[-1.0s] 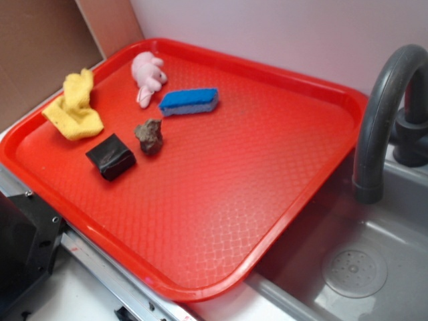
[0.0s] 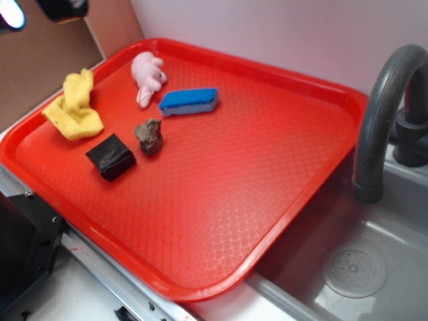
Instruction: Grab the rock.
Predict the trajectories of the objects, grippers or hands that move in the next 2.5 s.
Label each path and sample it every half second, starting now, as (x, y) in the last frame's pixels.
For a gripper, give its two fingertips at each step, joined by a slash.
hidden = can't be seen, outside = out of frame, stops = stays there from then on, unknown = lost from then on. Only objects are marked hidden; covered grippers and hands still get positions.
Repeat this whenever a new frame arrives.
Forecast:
black robot gripper: (7, 33)/(69, 18) (55, 50)/(113, 30) (98, 68)/(150, 46) (113, 80)/(163, 62) (125, 90)/(171, 74) (131, 91)/(168, 79)

